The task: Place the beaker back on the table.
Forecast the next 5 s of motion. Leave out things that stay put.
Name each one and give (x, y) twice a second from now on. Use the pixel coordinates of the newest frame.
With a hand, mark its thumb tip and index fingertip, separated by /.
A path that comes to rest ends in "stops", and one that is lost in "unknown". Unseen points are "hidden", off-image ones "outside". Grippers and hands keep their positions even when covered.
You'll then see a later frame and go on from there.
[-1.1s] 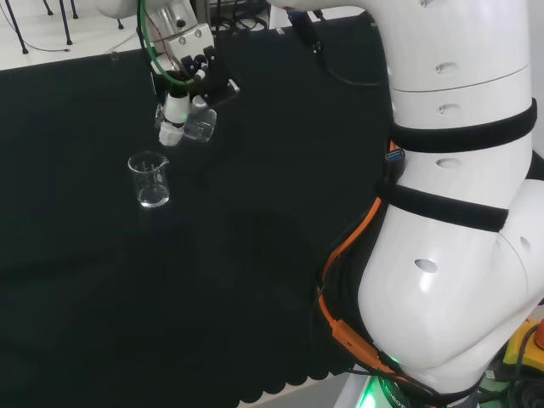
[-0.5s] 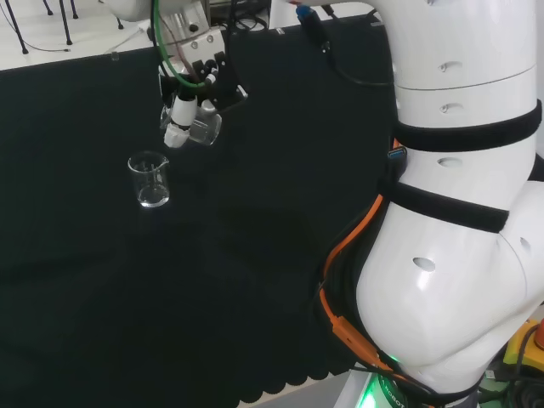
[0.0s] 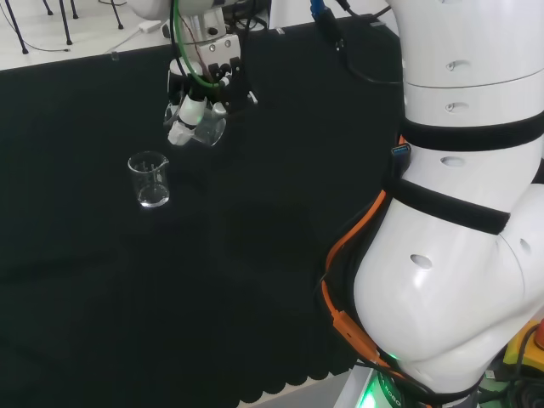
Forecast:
clear glass beaker: (197, 122) (200, 122) (203, 124) (205, 131) (205, 140) (205, 149) (205, 154) stops
robot hand: (171, 114)/(176, 140) (175, 112)/(179, 140) (181, 112)/(182, 140) (186, 118)/(184, 145) (188, 125)/(185, 152) (190, 133)/(186, 159) (191, 137)/(187, 163) (192, 139)/(188, 165) (193, 141)/(190, 167) (195, 142)/(194, 167) (192, 133)/(196, 162)

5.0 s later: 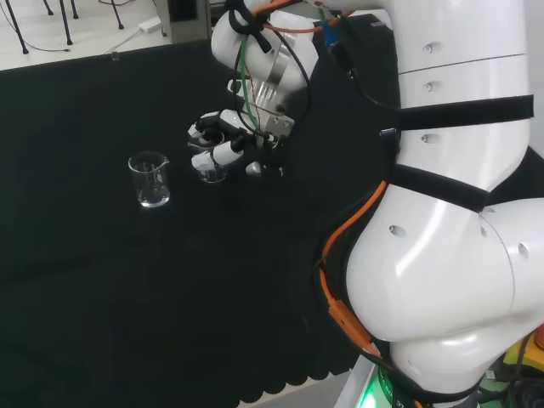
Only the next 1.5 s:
robot hand: (192, 133)/(196, 162) (189, 124)/(194, 157) (192, 108)/(196, 143) (196, 99)/(200, 134)

